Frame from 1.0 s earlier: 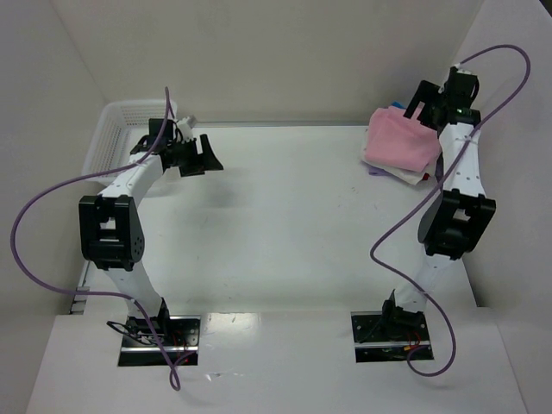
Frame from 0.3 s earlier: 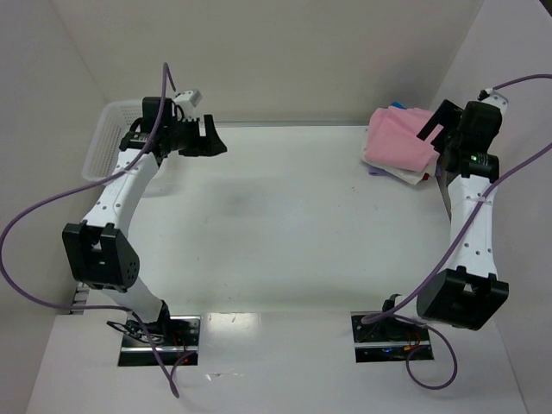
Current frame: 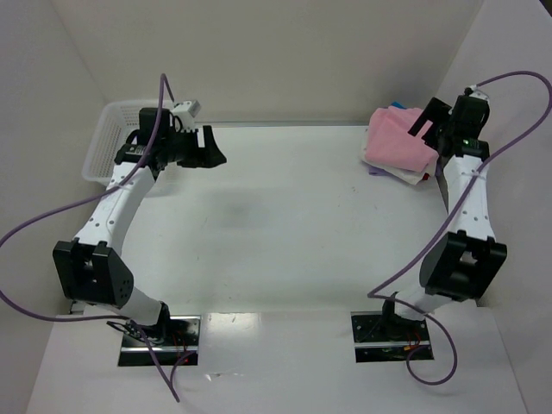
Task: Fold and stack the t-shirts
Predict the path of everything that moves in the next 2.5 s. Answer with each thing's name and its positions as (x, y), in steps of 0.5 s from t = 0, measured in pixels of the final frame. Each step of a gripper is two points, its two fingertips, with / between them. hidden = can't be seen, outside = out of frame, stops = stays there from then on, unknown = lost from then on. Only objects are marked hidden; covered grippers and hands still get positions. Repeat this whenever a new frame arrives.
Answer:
left gripper: (207, 126)/(226, 160) (211, 131)/(228, 166) (217, 125)/(232, 160) (218, 122)/(233, 158) (218, 119)/(234, 155) (219, 116)/(235, 153)
right gripper: (411, 134)/(425, 141) (403, 126)/(415, 134) (388, 116)/(398, 122) (388, 109)/(400, 115) (389, 102)/(402, 108) (389, 96)/(404, 102)

